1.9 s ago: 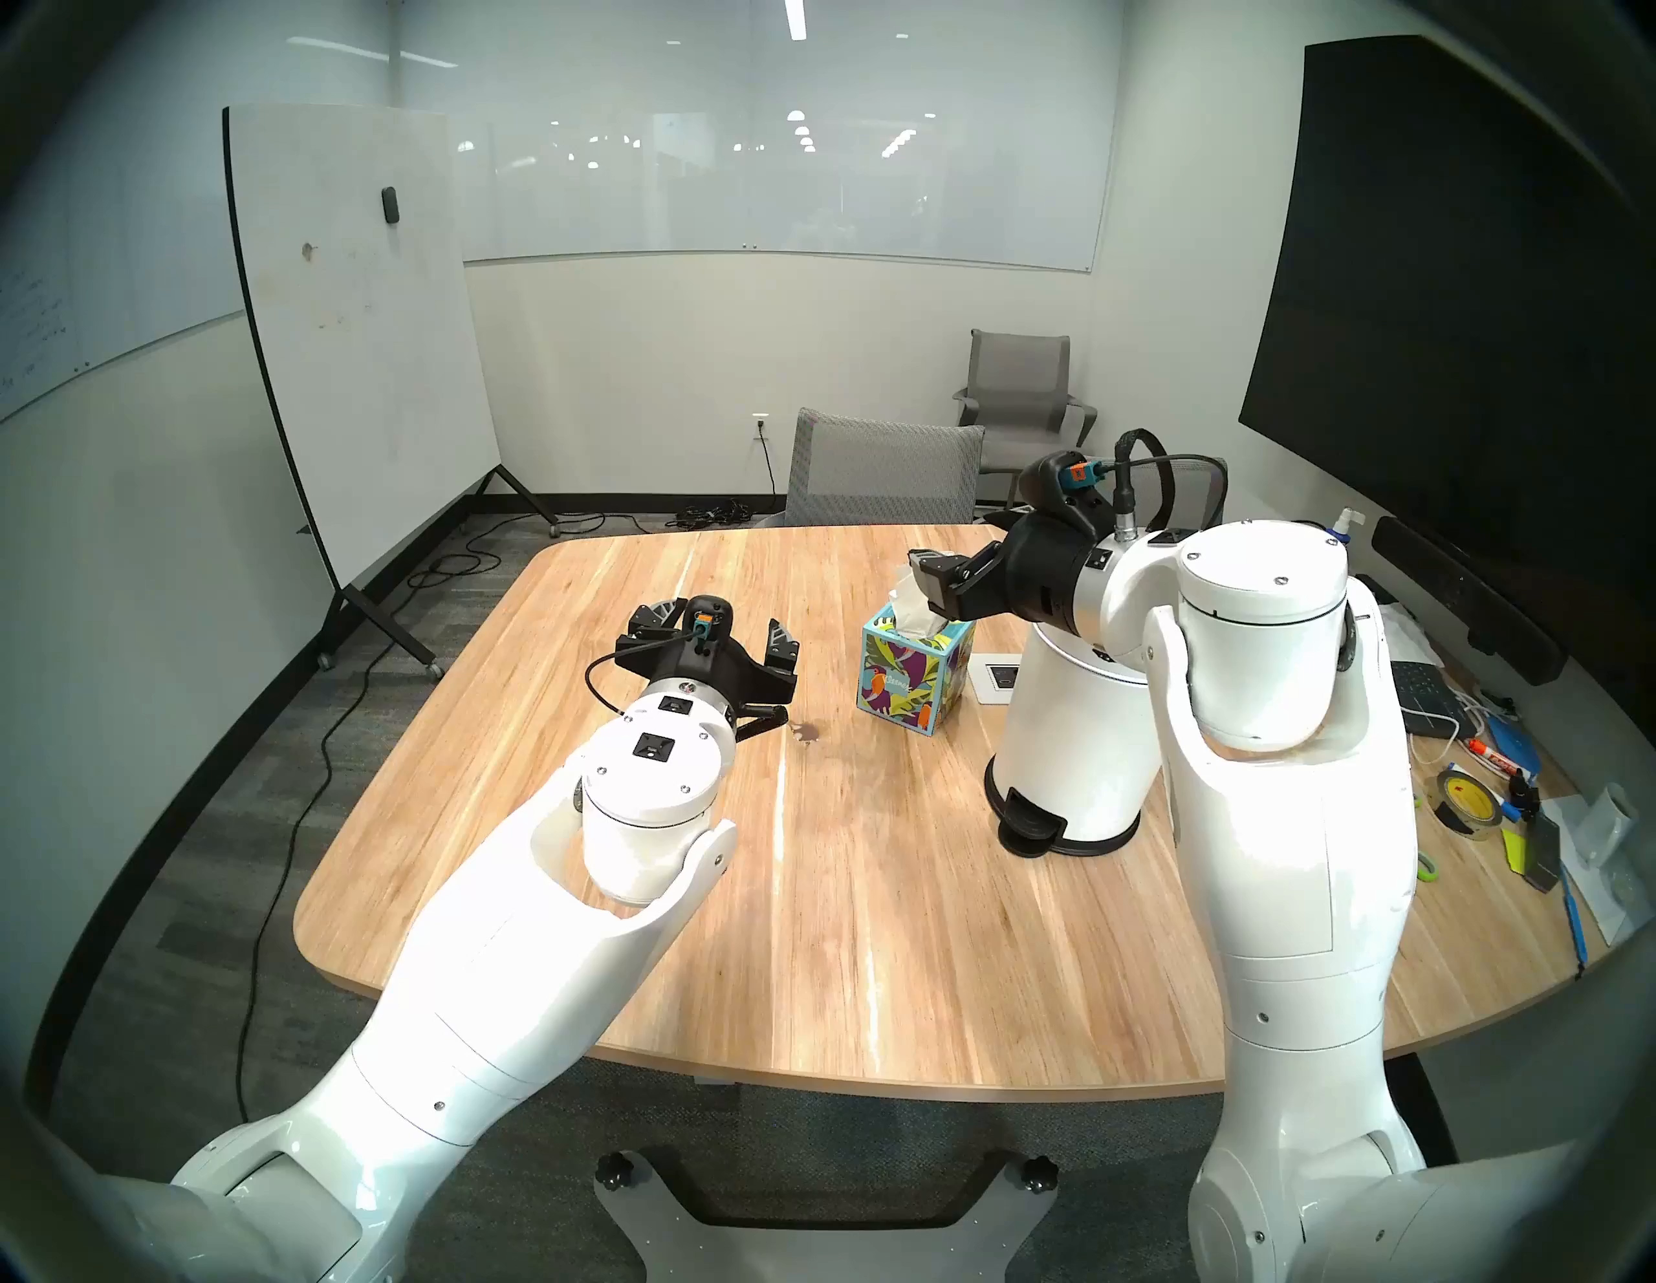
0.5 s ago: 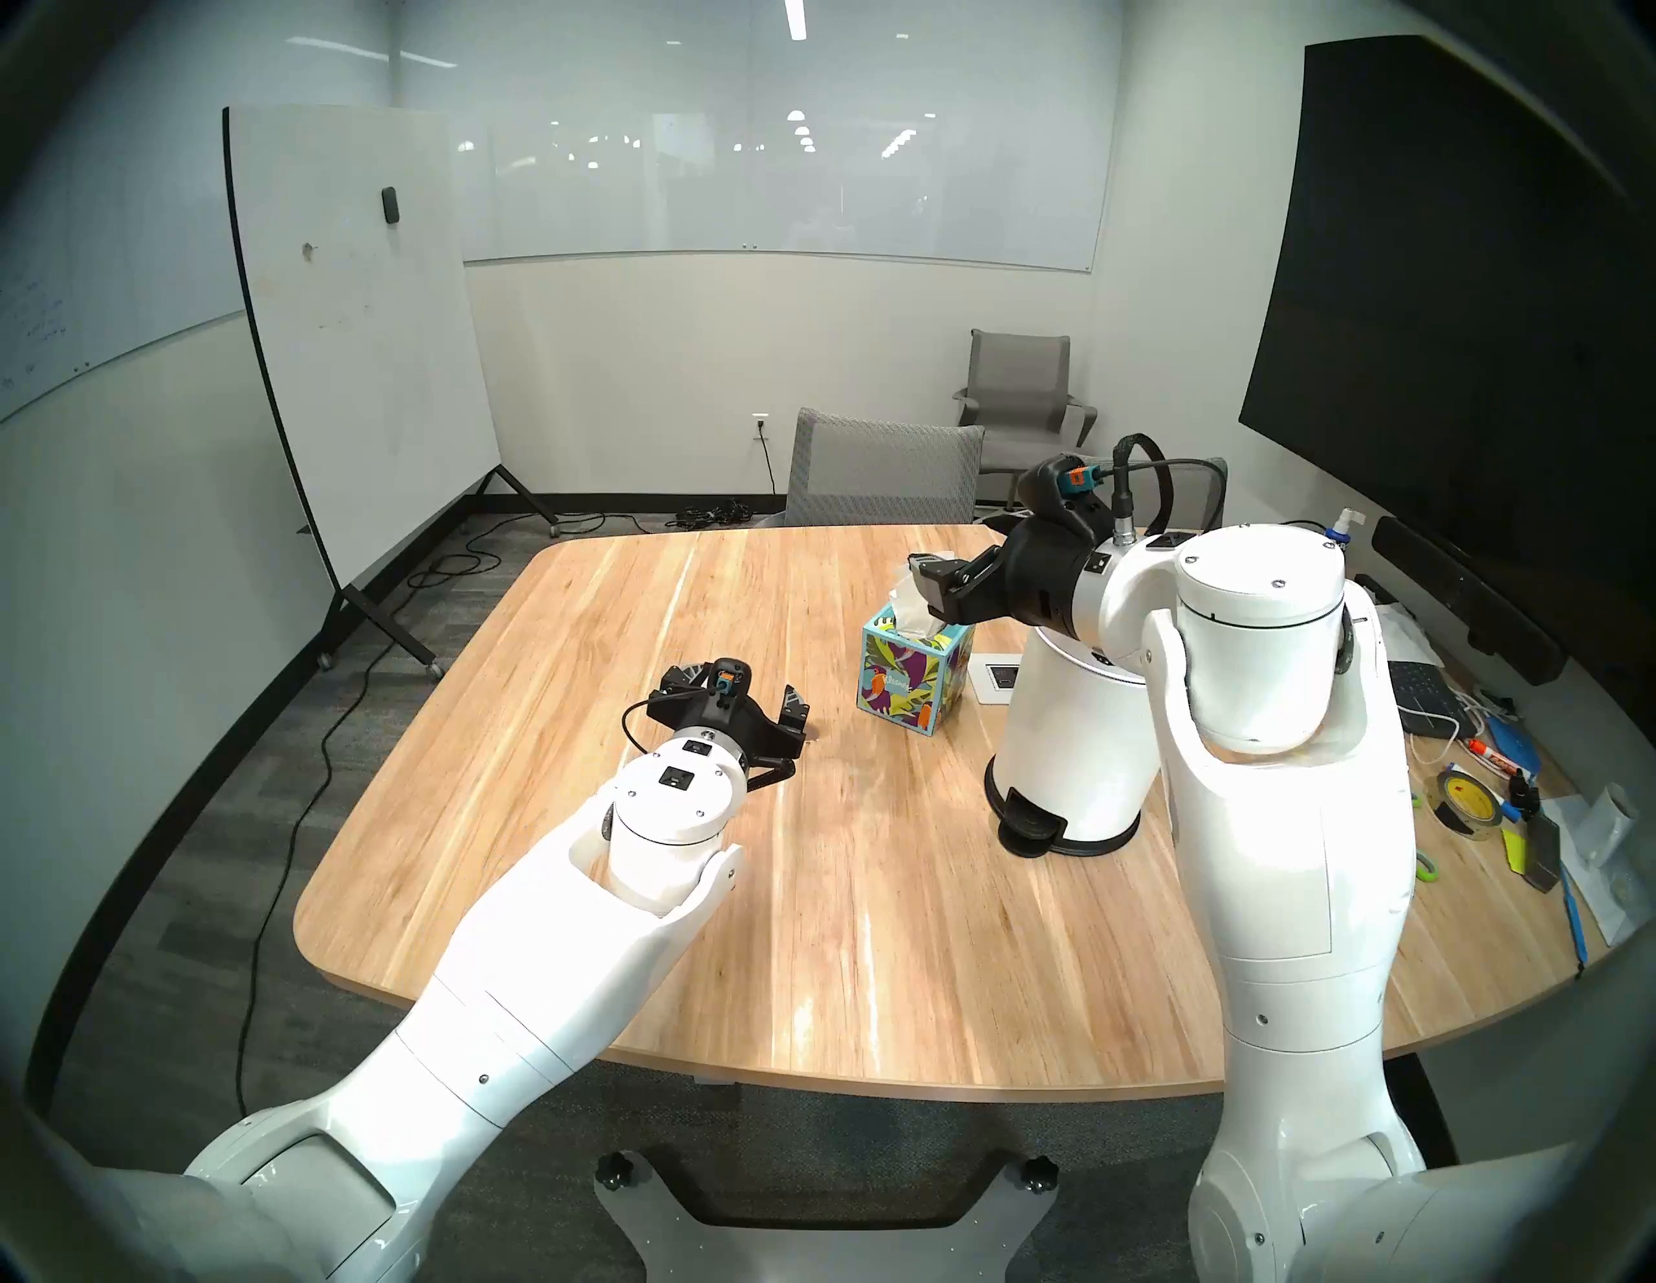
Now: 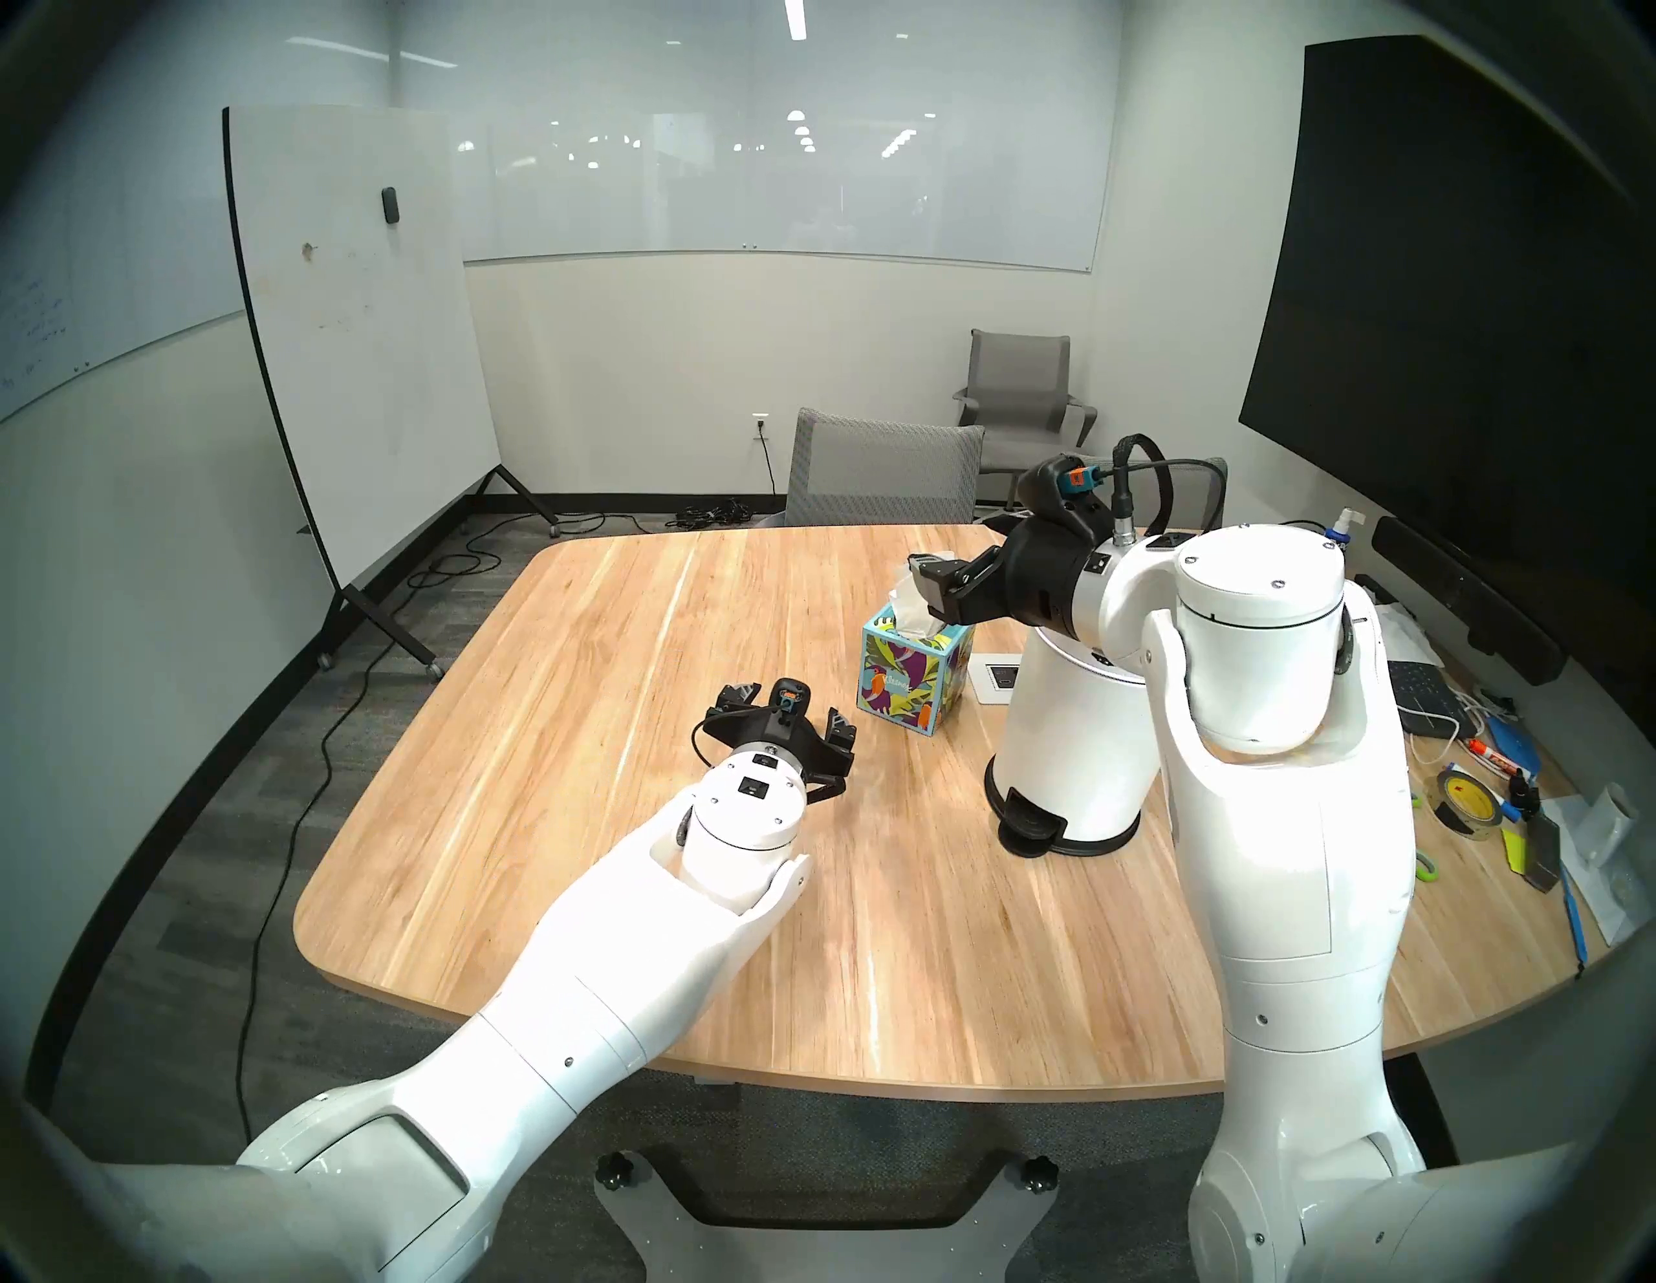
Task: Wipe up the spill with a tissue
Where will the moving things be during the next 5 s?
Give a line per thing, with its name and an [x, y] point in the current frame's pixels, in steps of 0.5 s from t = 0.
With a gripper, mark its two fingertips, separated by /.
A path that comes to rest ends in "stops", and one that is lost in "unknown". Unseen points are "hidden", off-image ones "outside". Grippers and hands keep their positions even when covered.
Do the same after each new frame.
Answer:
robot's left gripper: [764, 684]/[831, 705] [796, 676]/[863, 692] [810, 666]/[876, 677] [810, 645]/[875, 653] [817, 622]/[882, 628] [829, 598]/[894, 603] [848, 590]/[912, 595] [860, 572]/[924, 577] [878, 554]/[944, 563] [863, 594]/[926, 605] [872, 606]/[917, 616]

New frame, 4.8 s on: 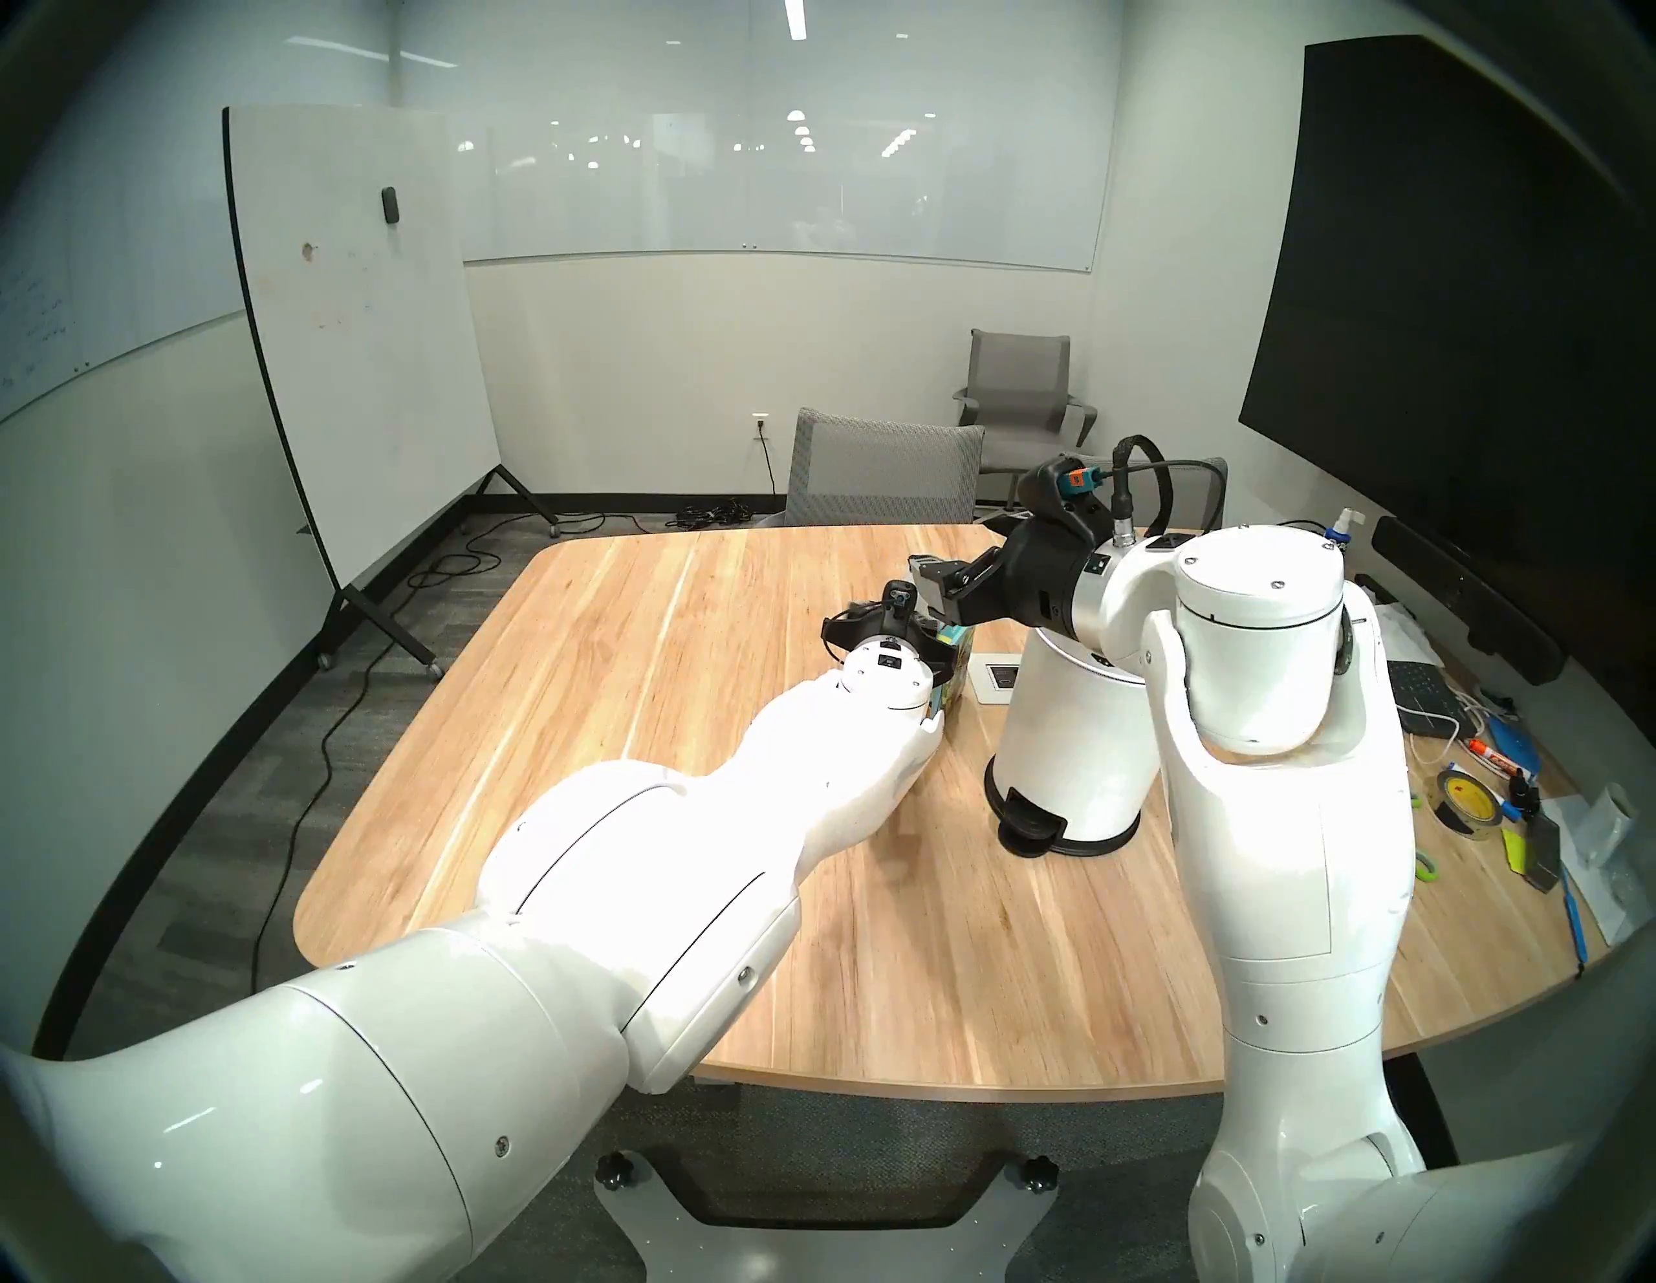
colorful tissue box: [913, 667] [913, 667] [913, 667] [912, 667] [911, 667] [862, 663] [833, 658] [813, 652] [770, 648] [734, 647] [715, 647]
white tissue: [913, 605] [910, 594] [906, 582] [900, 570] [894, 559] [850, 549] [806, 561] [764, 573] [722, 562] [696, 553] [683, 547]
robot's left gripper: [865, 597]/[928, 610] [887, 604]/[890, 604] [868, 566]/[870, 567] [882, 525]/[884, 525] [867, 502]/[869, 502] [823, 479]/[826, 479] [765, 526]/[767, 526] [692, 557]/[694, 557] [659, 514]/[662, 514] [650, 492]/[652, 491] [651, 483]/[653, 482]

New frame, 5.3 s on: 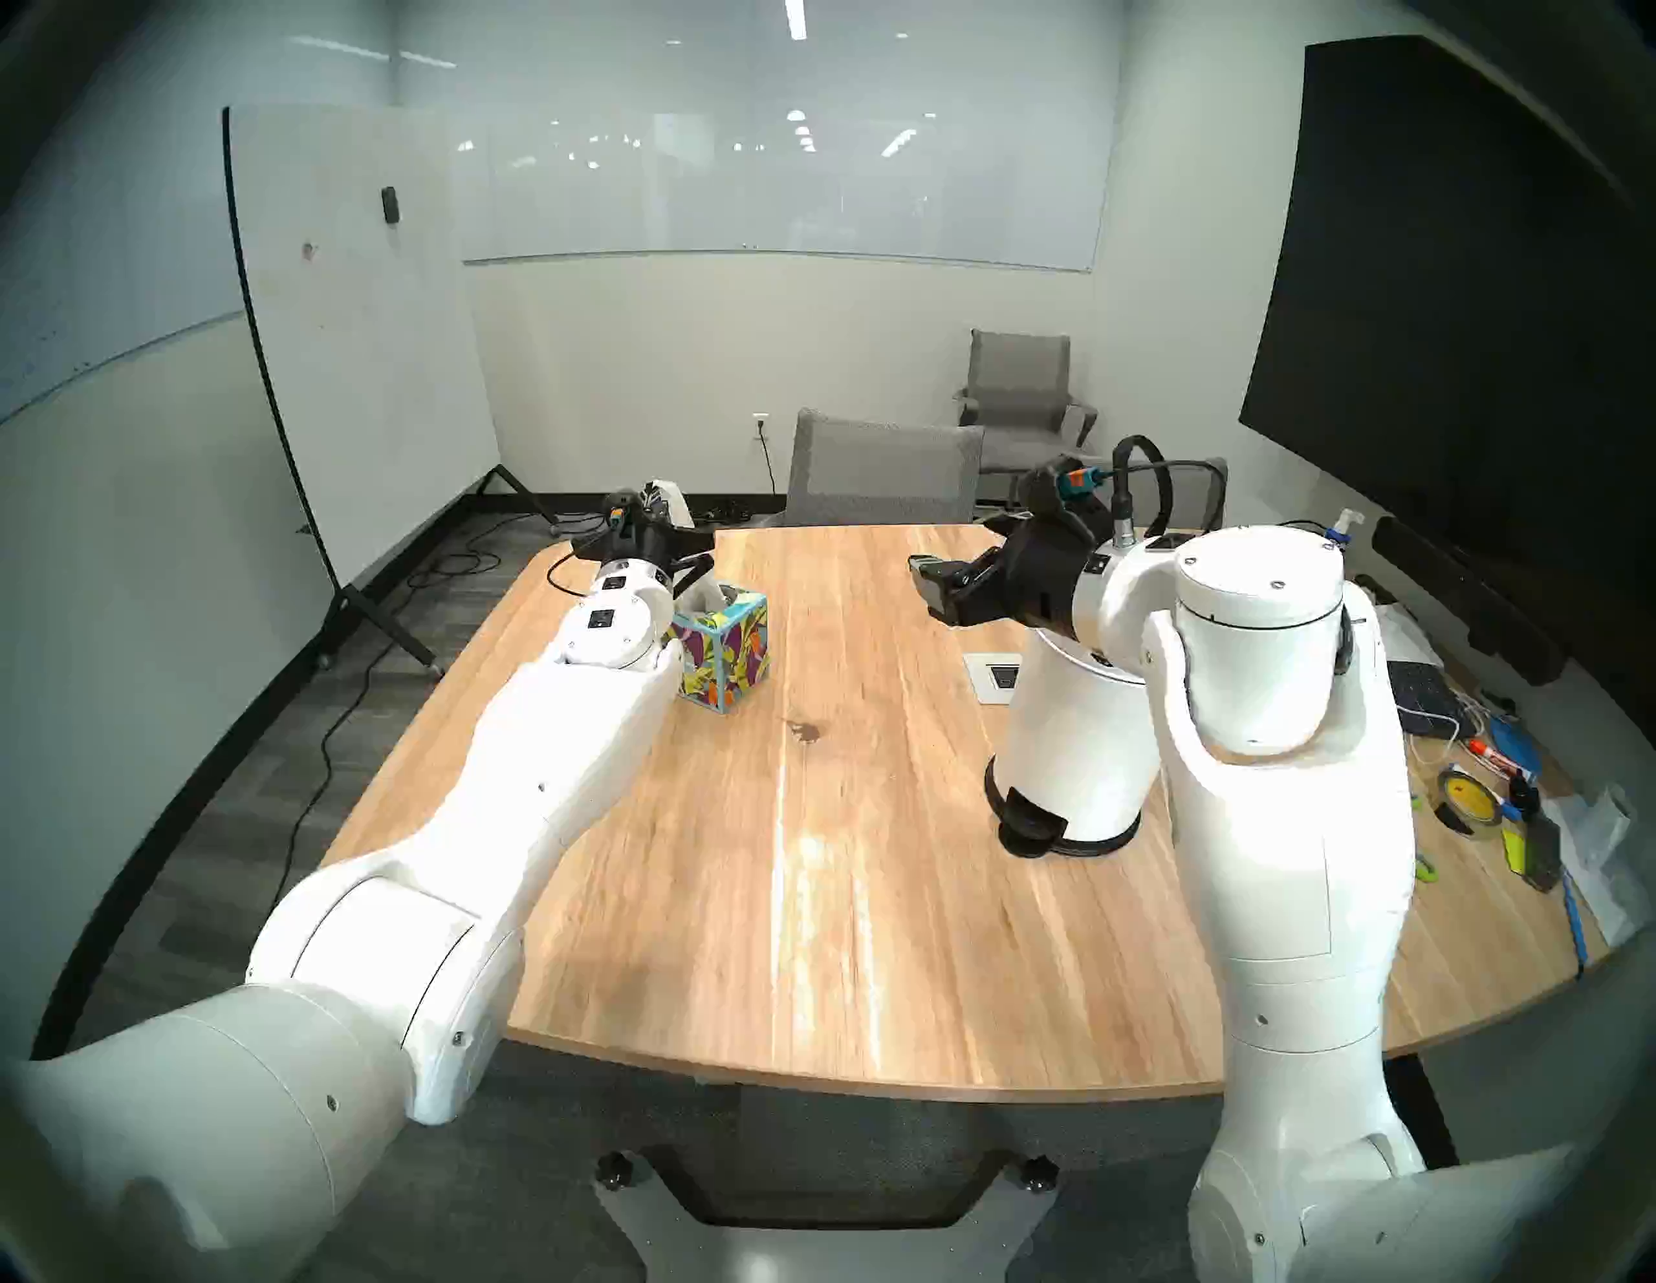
white tissue: [683, 546] [683, 535] [686, 512] [678, 479] [673, 450] [684, 506] [680, 544] [696, 572] [719, 599] [740, 591] [751, 575]
robot's left gripper: [653, 478]/[656, 478] [652, 467]/[654, 466] [653, 418]/[655, 417] [642, 377]/[644, 376] [627, 344]/[629, 344] [631, 394]/[634, 394] [634, 456]/[637, 456] [682, 507]/[685, 507] [720, 576]/[722, 577] [729, 514]/[732, 515] [716, 423]/[719, 424]

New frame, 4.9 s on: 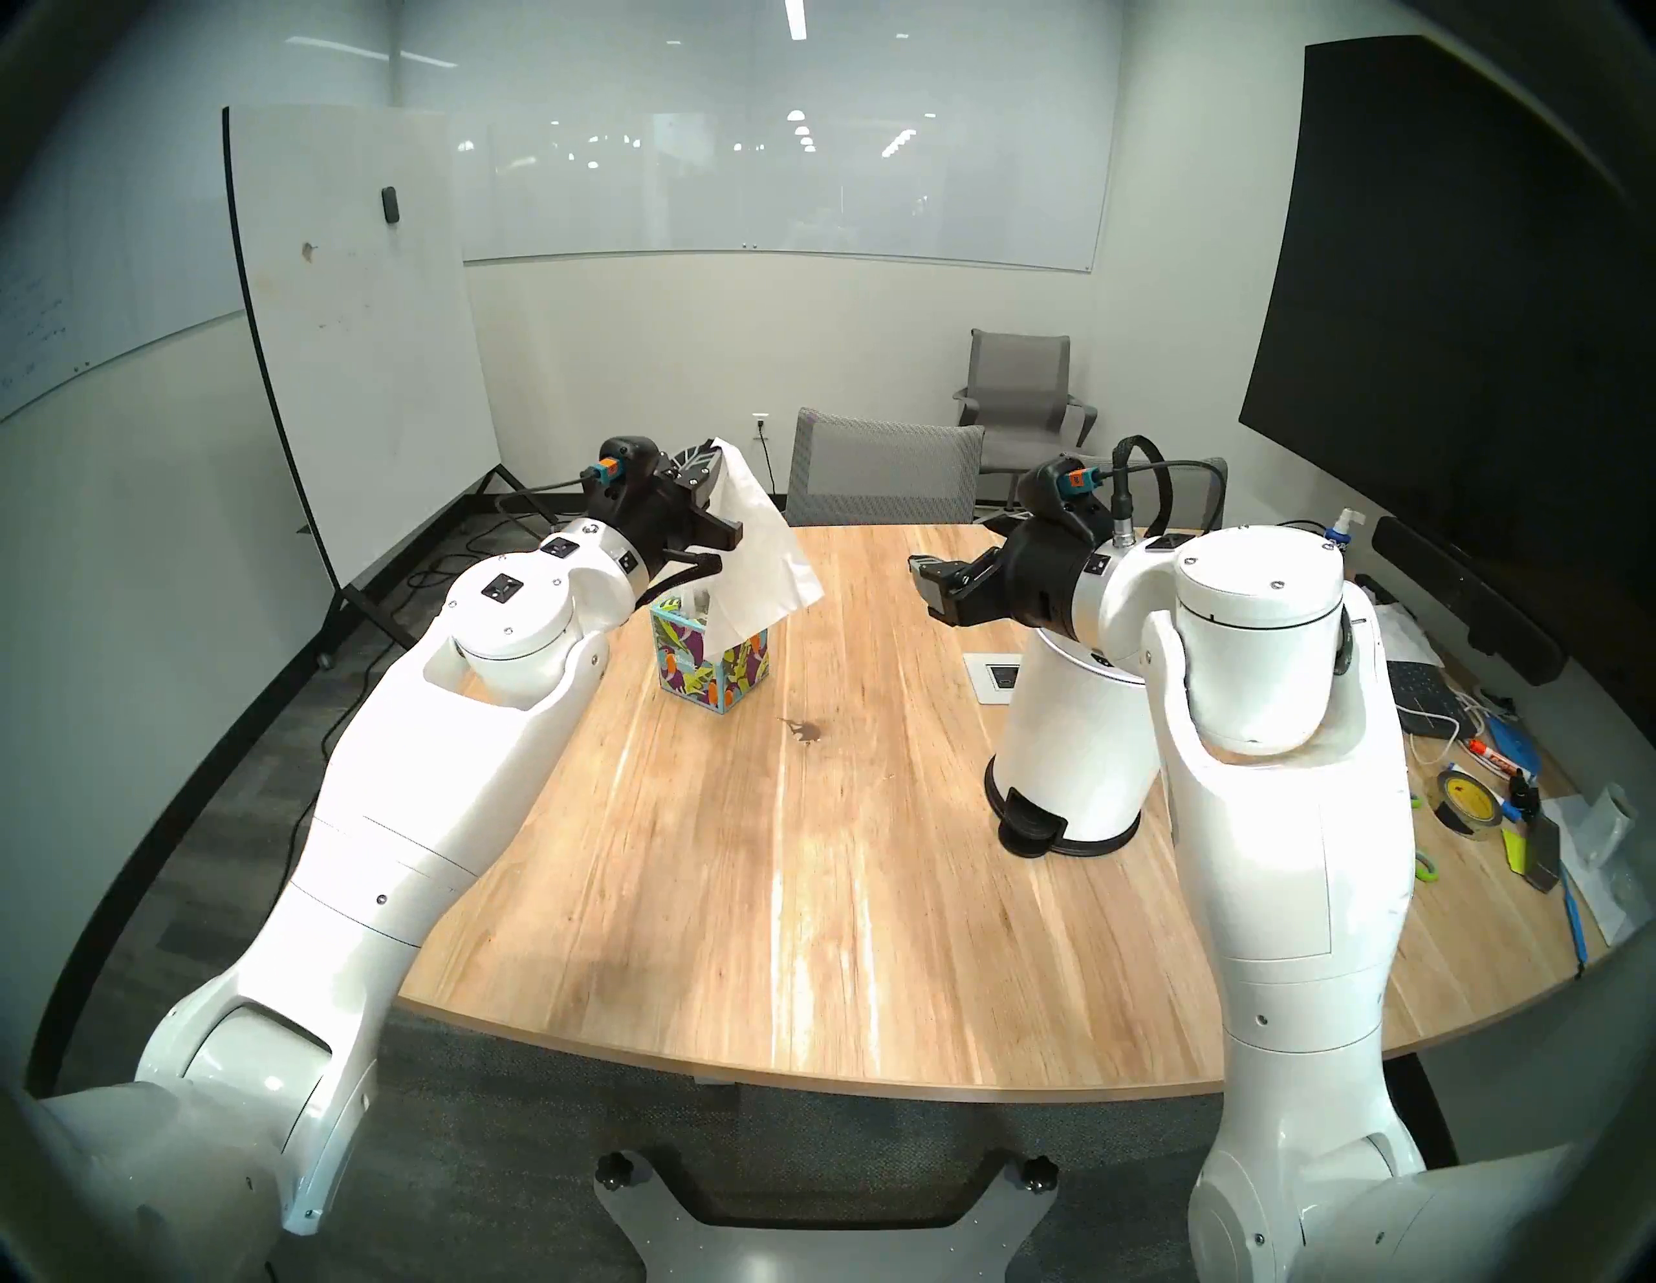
white tissue: [748, 554] [763, 660] [763, 704] [763, 749] [768, 771] [779, 759] [790, 747] [797, 764] [802, 799] stops
robot's left gripper: [720, 441]/[723, 442] [750, 534]/[752, 536] [749, 659]/[751, 660] [777, 705]/[779, 706] [775, 701]/[777, 702] [791, 716]/[793, 717] [807, 669]/[809, 670] [796, 636]/[837, 654] [761, 638]/[814, 664] [735, 673]/[776, 694] [733, 703]/[781, 730]

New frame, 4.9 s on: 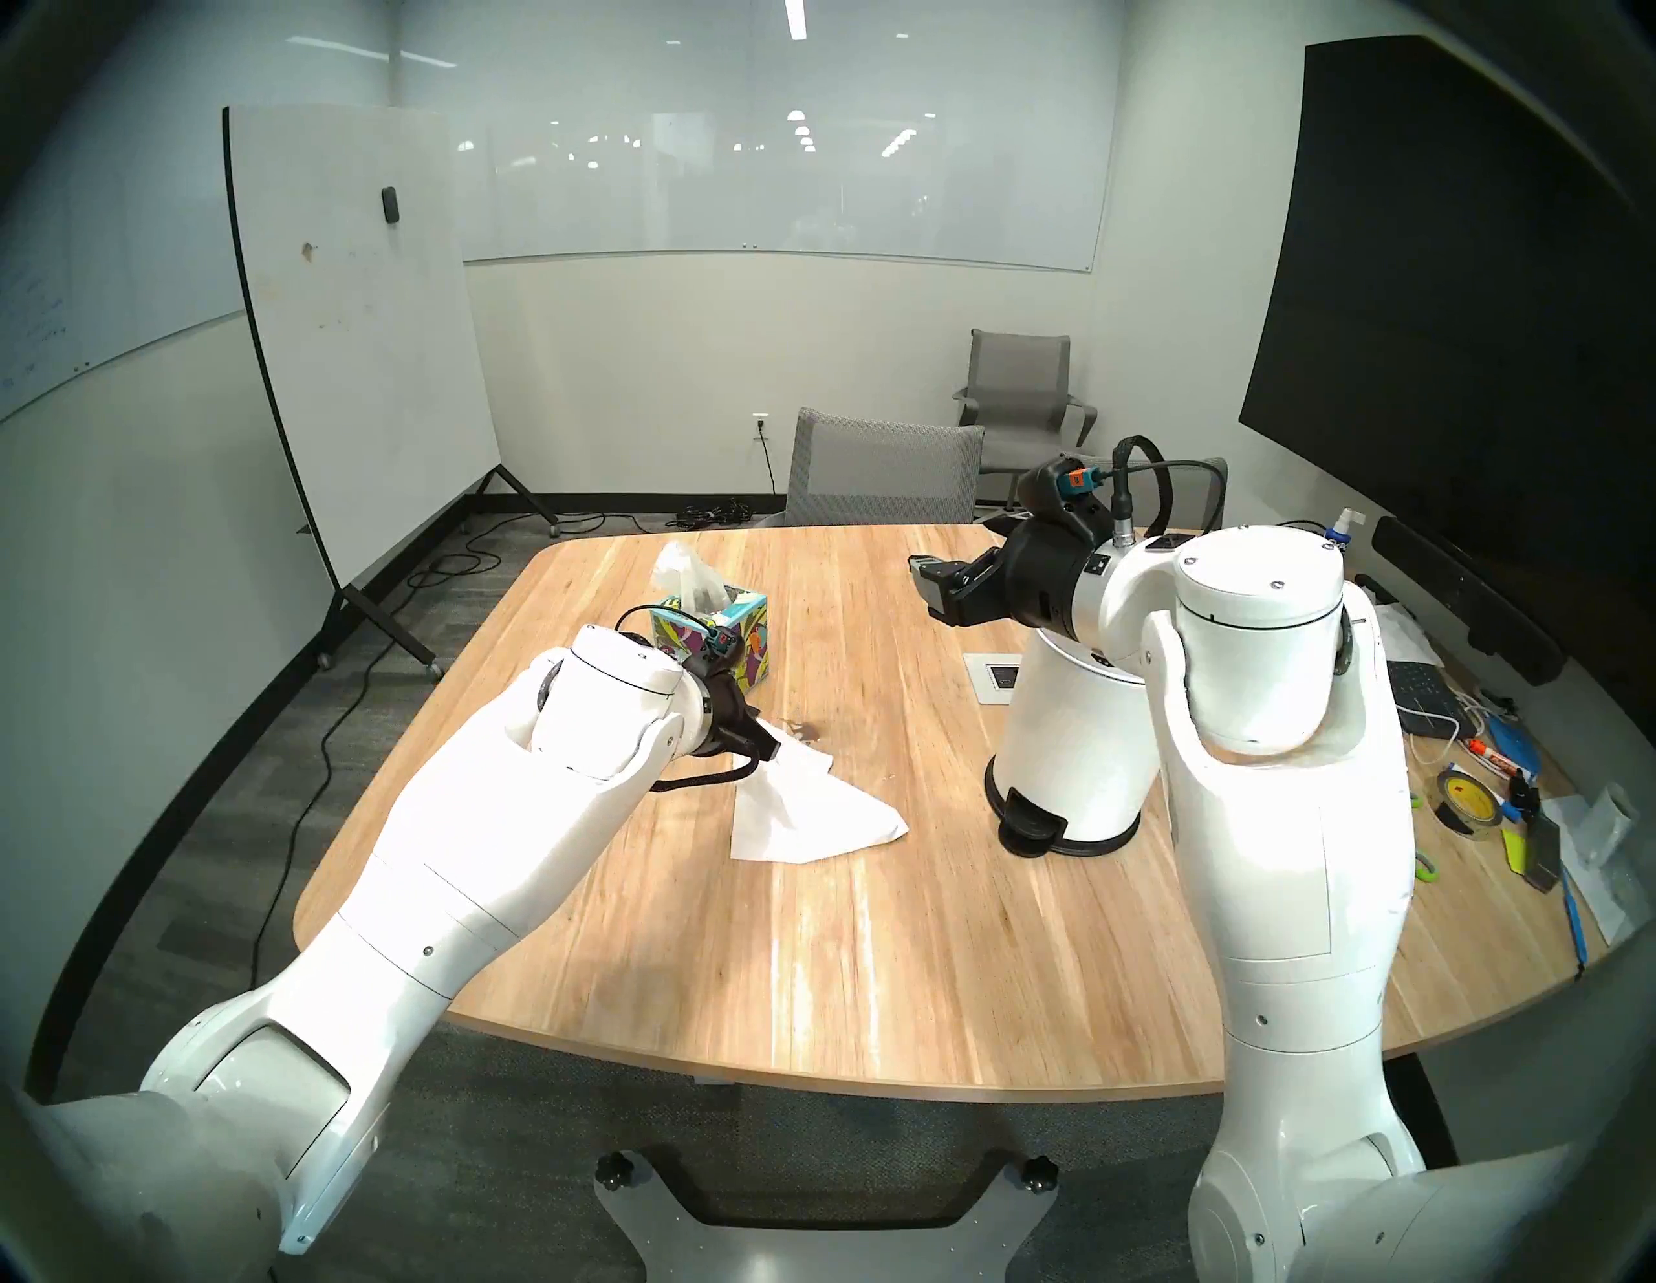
white tissue: [802, 799] [802, 799] [805, 802] [801, 772] [800, 745] [806, 724] [807, 717] [797, 721] [807, 724] [790, 712] [815, 715]
robot's left gripper: [723, 694]/[782, 727] [738, 734]/[800, 767] [745, 784]/[806, 813] [787, 786]/[791, 788] [789, 763]/[791, 764] [799, 741]/[801, 741] [803, 731]/[805, 732] [778, 747]/[780, 748] [804, 733]/[806, 734] [789, 725]/[791, 725] [805, 723]/[807, 724]

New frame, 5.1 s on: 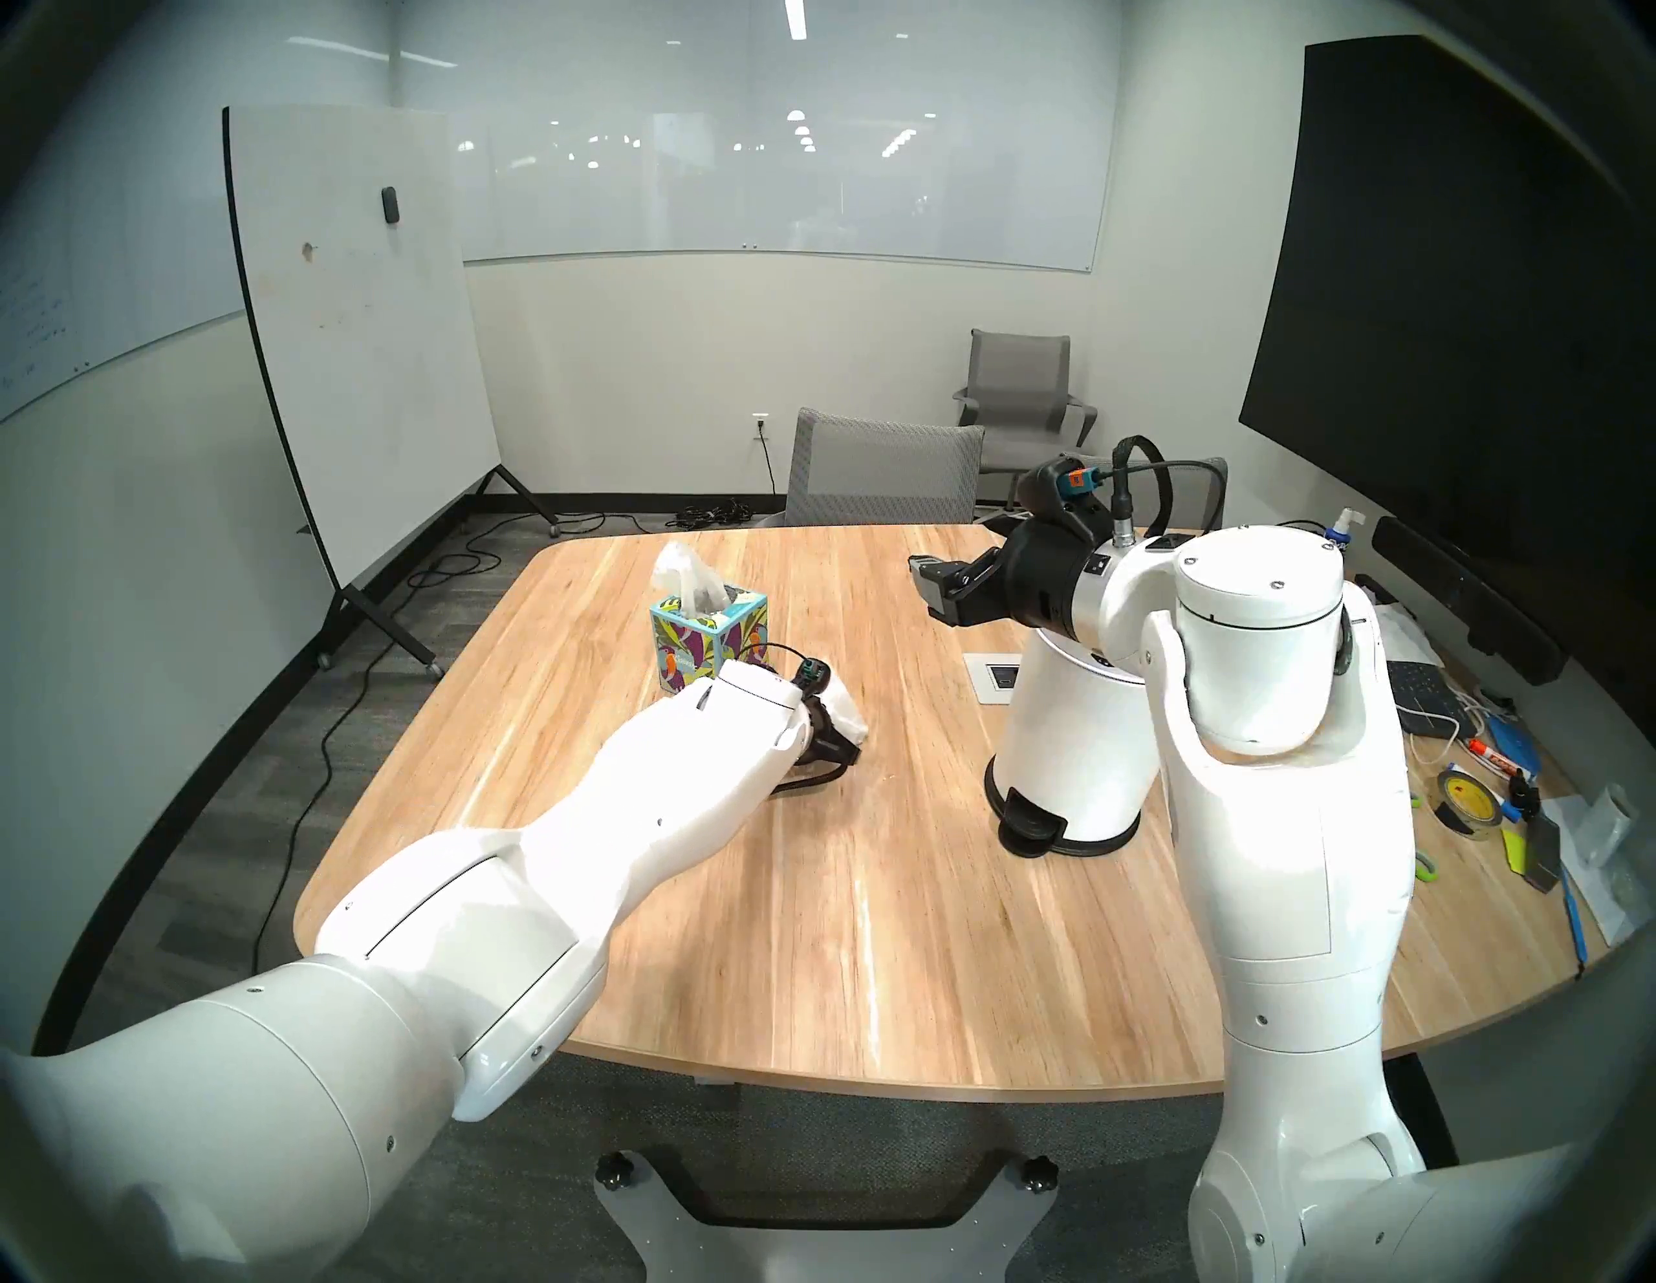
white tissue: [823, 717] [813, 717] [803, 717] [796, 718] [789, 719] [820, 748] [789, 717] [811, 710] stops
robot's left gripper: [821, 727]/[823, 728] [785, 719]/[787, 720] [809, 728]/[811, 729] [781, 722]/[783, 723] [778, 731]/[780, 732] [821, 748]/[822, 749] [776, 725]/[778, 726] [819, 729]/[822, 729] [782, 711]/[784, 712] [817, 715]/[819, 716] [784, 707]/[786, 707]

